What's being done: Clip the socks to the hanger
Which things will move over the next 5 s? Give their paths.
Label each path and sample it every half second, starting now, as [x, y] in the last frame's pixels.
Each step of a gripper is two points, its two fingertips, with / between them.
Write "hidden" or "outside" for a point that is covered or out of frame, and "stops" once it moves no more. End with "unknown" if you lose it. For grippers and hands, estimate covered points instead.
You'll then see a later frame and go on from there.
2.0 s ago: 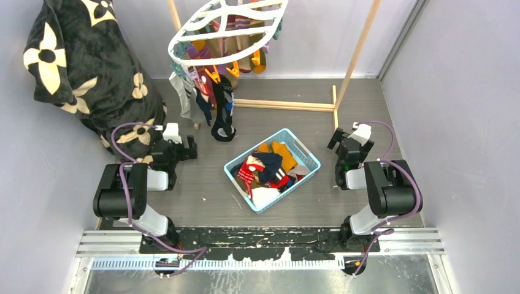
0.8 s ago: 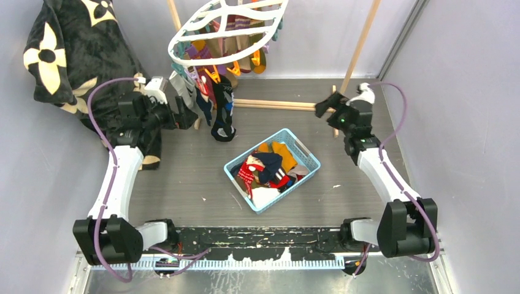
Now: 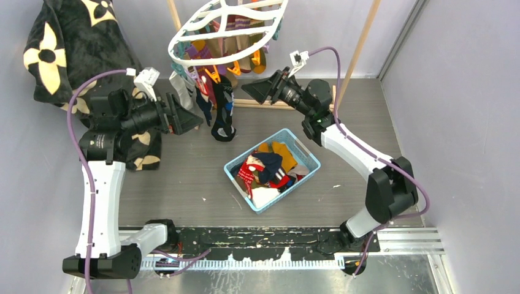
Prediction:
robot's left gripper: [186, 116]/[203, 119] [193, 116]/[208, 117] [194, 113]/[208, 114] [193, 111]/[207, 112] [190, 109]/[205, 111] [184, 105]/[201, 105] [183, 92]/[199, 88] [196, 83]/[210, 79] [197, 73]/[208, 70] [201, 72]/[208, 70] [198, 68]/[202, 67]
robot's right gripper: [242, 86]/[252, 82] [236, 73]/[240, 69] [236, 73]/[237, 69] [235, 74]/[234, 71] [233, 77]/[233, 76] [226, 80]/[227, 79] [210, 86]/[213, 85] [203, 84]/[206, 83] [200, 83]/[203, 82] [199, 83]/[202, 82] [201, 107]/[222, 98]

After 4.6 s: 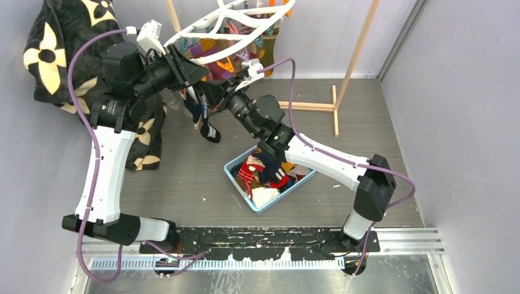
navy sock with red and cream cuff: [266, 166] [266, 166] [266, 166] [266, 166] [266, 166] [268, 165] [272, 164] [278, 164] [284, 164] stops
robot's left gripper: [201, 71]/[207, 70] [197, 68]/[201, 67] [195, 68]/[198, 67] stops
robot's right gripper: [199, 83]/[202, 82] [209, 112]/[231, 104] [252, 147]/[273, 137] [261, 164]/[280, 154] [266, 167]/[278, 163] [274, 151]/[274, 151] [272, 155]/[272, 155] [278, 167]/[296, 159] [278, 139]/[296, 133] [277, 143]/[294, 142] [275, 149]/[290, 152]

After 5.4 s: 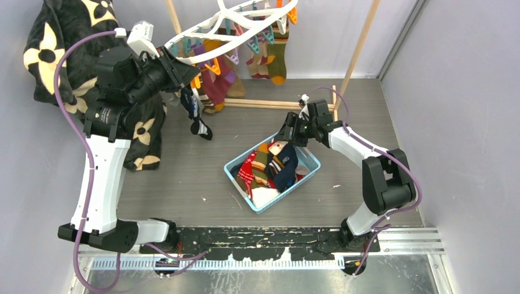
navy sock with red and cream cuff: [284, 164] [283, 163] [280, 162] [280, 163] [280, 163] [280, 162] [281, 161] [281, 162] [280, 162] [275, 126] [236, 123]
robot's right gripper: [275, 139]/[285, 143] [274, 136]/[281, 139] [270, 140]/[275, 142] [269, 136]/[277, 137] [264, 140]/[270, 140] [271, 137]/[273, 137] [272, 133]/[287, 131] [267, 144]/[277, 143] [270, 140]/[271, 140] [263, 110]/[264, 110] [227, 98]/[227, 97]

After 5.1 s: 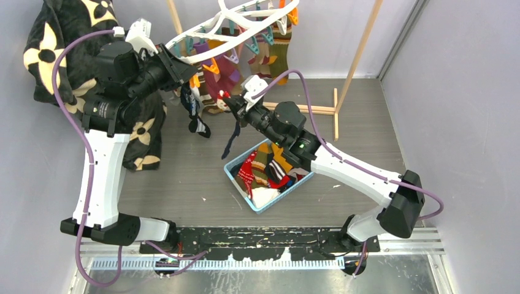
navy sock with red and cream cuff: [232, 123] [226, 117] [218, 115] [217, 114] [215, 114] [213, 114] [211, 111] [208, 110] [209, 110] [206, 110] [213, 110]
robot's left gripper: [191, 70]/[195, 69] [192, 70]/[195, 69] [188, 68]/[192, 67] [186, 68]/[189, 66] [186, 68]/[189, 66] [186, 68]/[189, 66] [186, 68]/[189, 66] [186, 68]/[189, 66] [178, 70]/[190, 63] stops
robot's right gripper: [225, 96]/[226, 96] [209, 94]/[210, 94] [201, 93]/[202, 92] [198, 87]/[199, 86] [196, 89]/[197, 88] [195, 90]/[196, 89] [193, 85]/[194, 84] [192, 84]/[193, 83] [193, 83]/[193, 82] [185, 92]/[200, 78] [229, 78]/[244, 65]

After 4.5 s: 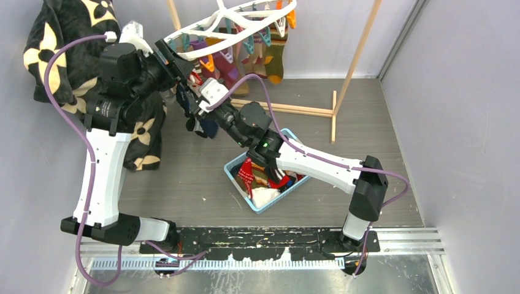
navy sock with red and cream cuff: [206, 110] [213, 110] [221, 109] [230, 107] [241, 103] [242, 98] [240, 99] [239, 99] [239, 98] [238, 97] [232, 98]
robot's left gripper: [176, 73]/[192, 64] [176, 73]/[188, 66] [169, 80]/[185, 72] [188, 93]/[202, 89] [196, 80]/[210, 78] [182, 74]/[197, 71] [181, 73]/[195, 70] [180, 72]/[195, 68] [179, 71]/[194, 68] [179, 71]/[194, 68] [173, 76]/[200, 71]
robot's right gripper: [185, 92]/[200, 78] [229, 78]/[244, 65] [214, 85]/[224, 73] [231, 77]/[239, 69] [237, 83]/[244, 75] [253, 74]/[258, 67] [250, 67]/[251, 61] [251, 61]/[249, 55] [249, 62]/[247, 59] [249, 67]/[248, 66] [245, 67]/[246, 65]

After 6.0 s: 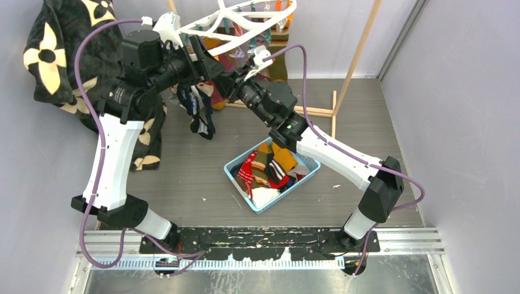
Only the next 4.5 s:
navy sock with red and cream cuff: [206, 107] [205, 101] [203, 104] [199, 104] [196, 104] stops
robot's left gripper: [205, 71]/[224, 66] [206, 65]/[221, 61] [208, 62]/[220, 57] [209, 56]/[216, 53] [204, 55]/[210, 52] [202, 56]/[208, 54] stops
robot's right gripper: [210, 75]/[214, 73] [210, 73]/[214, 71] [208, 73]/[211, 71] [204, 72]/[208, 70] [213, 97]/[234, 87] [253, 115]/[275, 111] [258, 164]/[273, 159] [267, 173]/[278, 170] [266, 170]/[275, 168] [271, 170]/[275, 169]

